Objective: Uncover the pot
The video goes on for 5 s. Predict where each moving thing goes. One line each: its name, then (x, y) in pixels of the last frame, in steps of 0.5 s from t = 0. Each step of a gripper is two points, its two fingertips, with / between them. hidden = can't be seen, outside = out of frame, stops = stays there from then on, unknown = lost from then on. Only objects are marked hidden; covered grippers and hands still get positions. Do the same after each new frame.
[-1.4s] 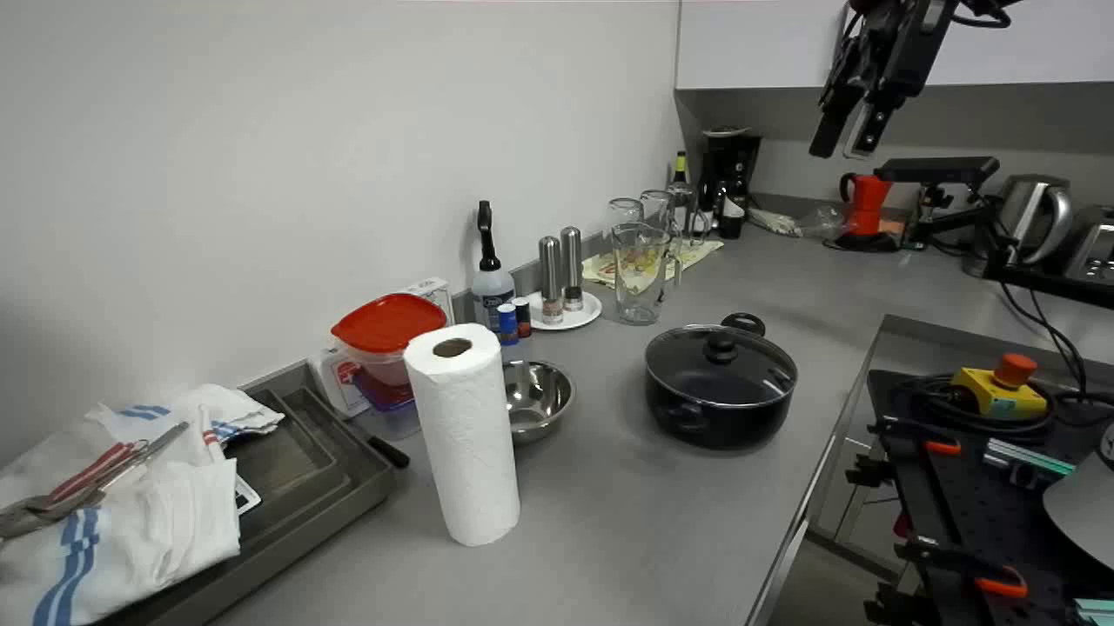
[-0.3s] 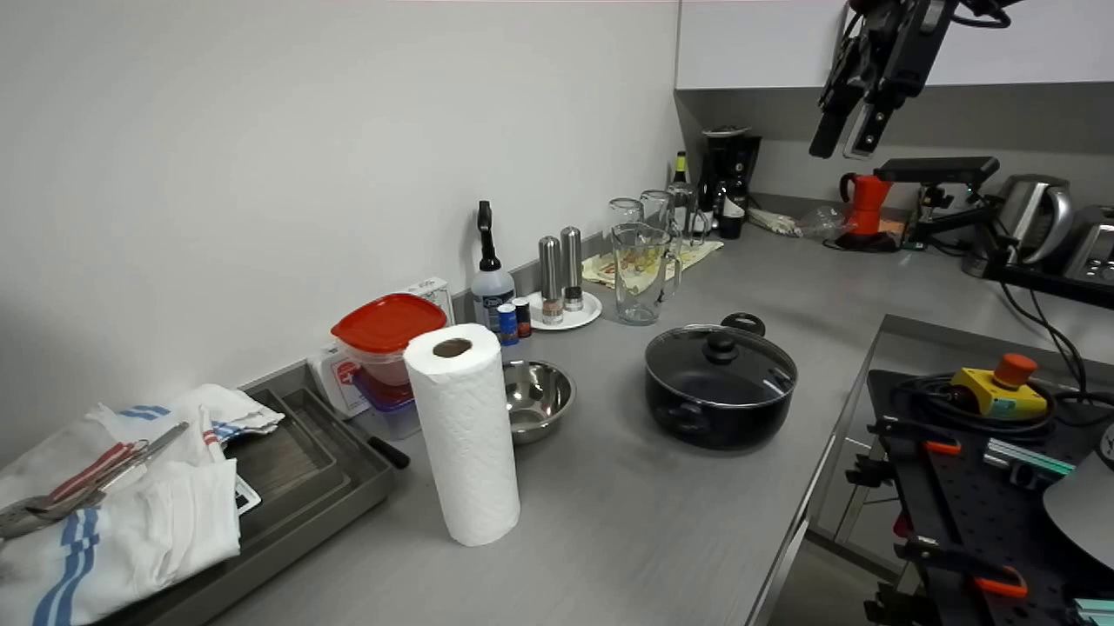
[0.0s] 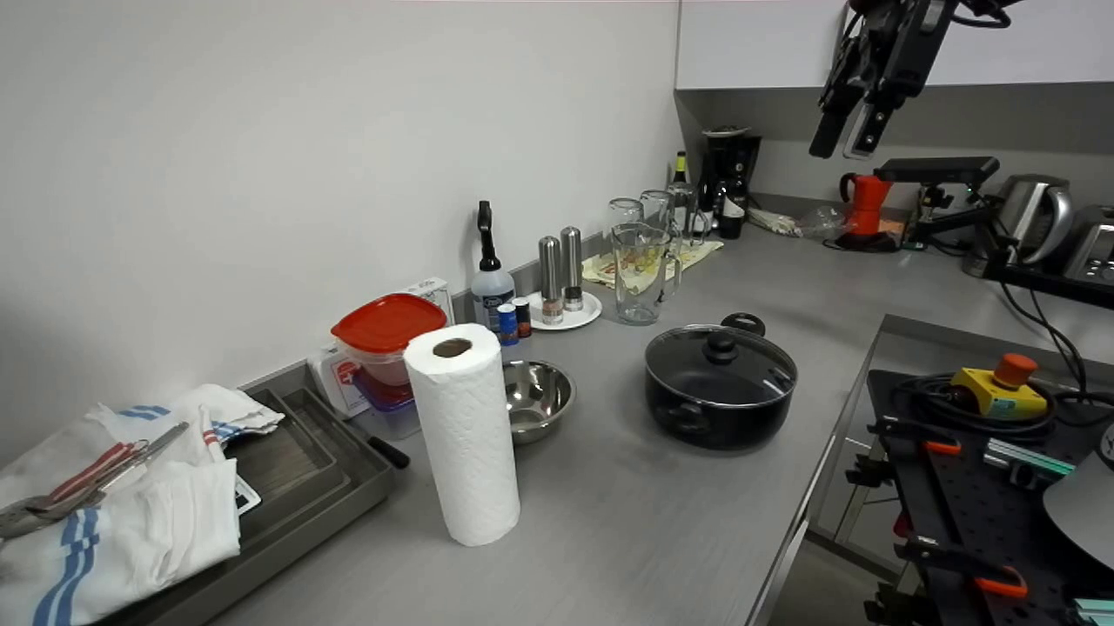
gripper: (816, 155)/(848, 159) (816, 155)/(848, 159) (810, 164)/(837, 170) (755, 202)/(747, 211) (738, 239)/(709, 248) (742, 266)/(703, 274) (742, 284)/(697, 292) (736, 303)/(688, 311) (739, 310)/(691, 318) (745, 322)/(697, 331) (747, 328)/(698, 336)

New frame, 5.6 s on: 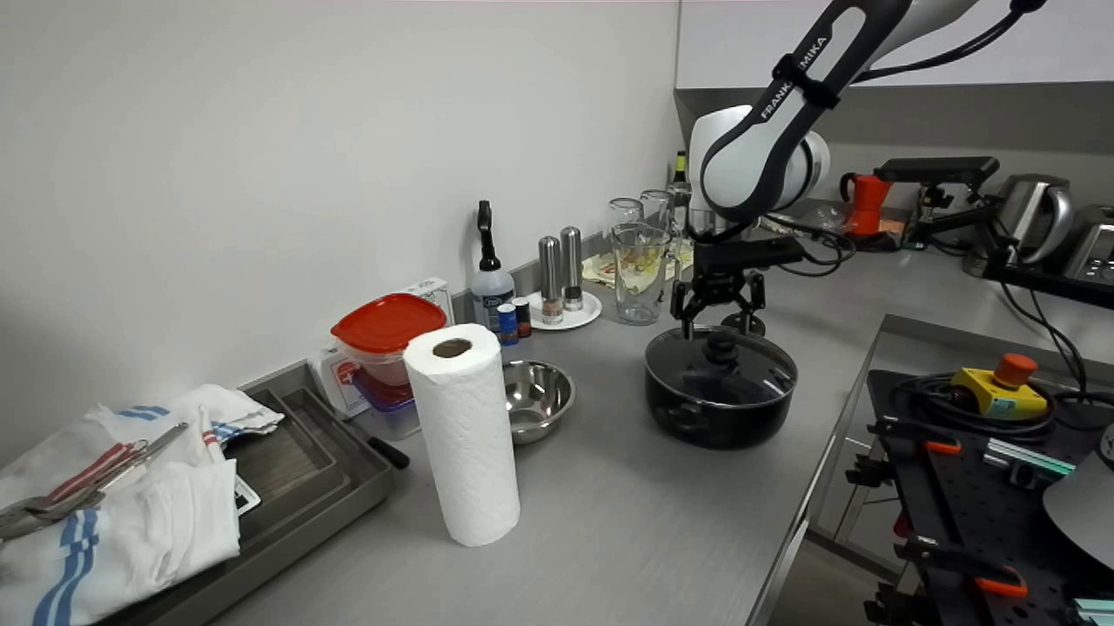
glass pot lid with black knob: (721, 363) (719, 364) (717, 365) (716, 361) (716, 357) (718, 351) (719, 349) (711, 370) (702, 391) (695, 421) (697, 472)
gripper: (741, 333)/(691, 340) (739, 336)/(691, 343) (730, 342)/(704, 346) (730, 342)/(704, 346) (731, 330)/(705, 334) (733, 316)/(707, 319) (733, 321)/(708, 327) (723, 330)/(700, 341) (712, 350)/(691, 366) (700, 378)/(682, 402) (701, 426)/(687, 457)

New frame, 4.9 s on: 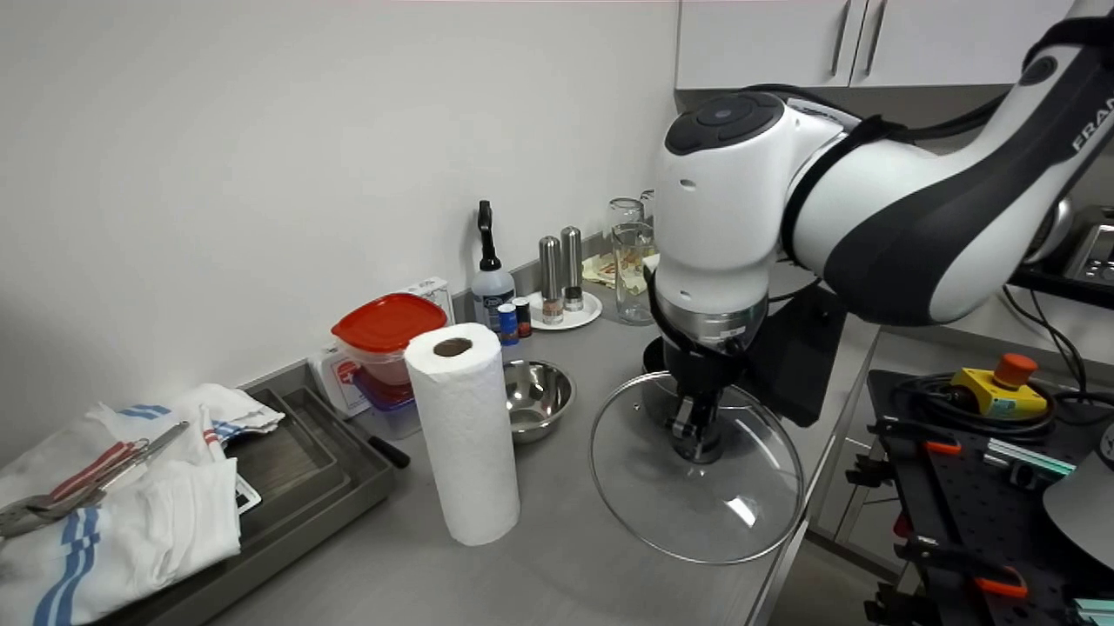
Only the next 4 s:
glass pot lid with black knob: (698, 466) (685, 513) (646, 534) (644, 544) (642, 555) stops
gripper: (701, 419)/(686, 449) (687, 462)/(675, 498) (650, 486)/(637, 521) (637, 495)/(622, 528) (641, 511)/(625, 543) (643, 518)/(627, 549) (640, 518)/(624, 548) (642, 521)/(626, 550) (644, 511)/(620, 555)

